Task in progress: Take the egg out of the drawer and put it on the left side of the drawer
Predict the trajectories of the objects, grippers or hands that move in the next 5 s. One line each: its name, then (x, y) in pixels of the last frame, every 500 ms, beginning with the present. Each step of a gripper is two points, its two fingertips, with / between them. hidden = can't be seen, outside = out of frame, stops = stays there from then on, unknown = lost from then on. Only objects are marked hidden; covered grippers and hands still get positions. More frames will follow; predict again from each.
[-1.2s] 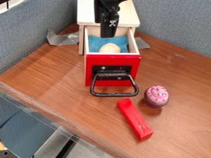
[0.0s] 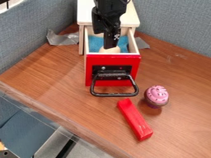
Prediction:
beige egg: (110, 52) (110, 52) (110, 52) (110, 52) (109, 53) (109, 54) (109, 53) (109, 53) (109, 52) (112, 43) (105, 33)
black robot gripper: (98, 32)/(110, 48) (102, 36)/(114, 50) (104, 39)/(116, 53) (104, 42)/(115, 55) (105, 45)/(114, 54) (108, 46)/(112, 50) (105, 47)/(112, 53) (102, 48)/(112, 57) (101, 49)/(112, 60) (104, 39)/(116, 51) (96, 29)/(109, 41)

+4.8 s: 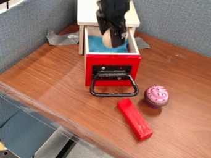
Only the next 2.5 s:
beige egg: (114, 38) (90, 25) (68, 31) (61, 49) (56, 60) (56, 65)
black robot gripper: (105, 34)/(117, 46) (82, 22)/(96, 34) (60, 28)/(75, 40) (51, 45)/(66, 58) (46, 57)/(63, 69) (45, 57)/(63, 69)

